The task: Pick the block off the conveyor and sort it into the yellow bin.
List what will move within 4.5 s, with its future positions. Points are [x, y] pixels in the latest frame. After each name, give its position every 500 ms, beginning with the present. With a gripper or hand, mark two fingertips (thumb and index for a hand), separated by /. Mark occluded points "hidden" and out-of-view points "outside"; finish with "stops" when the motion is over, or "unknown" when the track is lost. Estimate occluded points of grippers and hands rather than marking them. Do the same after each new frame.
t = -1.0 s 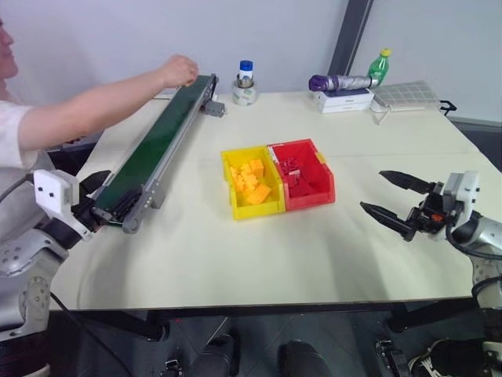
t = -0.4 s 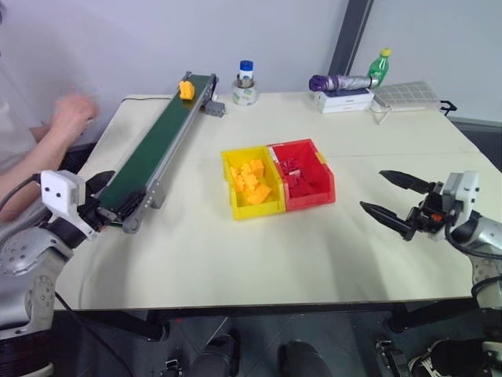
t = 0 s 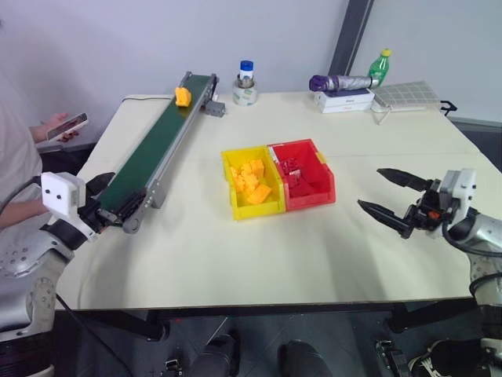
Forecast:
yellow toy block: [183, 97] [176, 106] [170, 116] [161, 128] [154, 141] [144, 155] [133, 170] [179, 141] [256, 163] [262, 179]
smartphone: [67, 126] [63, 127] [65, 128] [64, 129] [66, 129] [67, 130] [70, 131] [80, 126] [74, 127] [73, 129]
left gripper: [115, 173]/[146, 191] [113, 174]/[144, 192] [73, 200]/[112, 205] [81, 189]/[120, 196] [81, 187]/[120, 192] [98, 166]/[133, 175] [118, 166]/[147, 171] [164, 140]/[191, 139] [248, 147]/[267, 153] [179, 153]/[208, 167]
hand on the left: [67, 115]/[78, 132] [64, 115]/[74, 133] [70, 116]/[75, 134] [68, 120]/[71, 134] [66, 121]/[74, 134] [65, 122]/[75, 134] [65, 125]/[76, 135] [78, 122]/[85, 130] [74, 122]/[80, 131] [73, 123]/[79, 132]

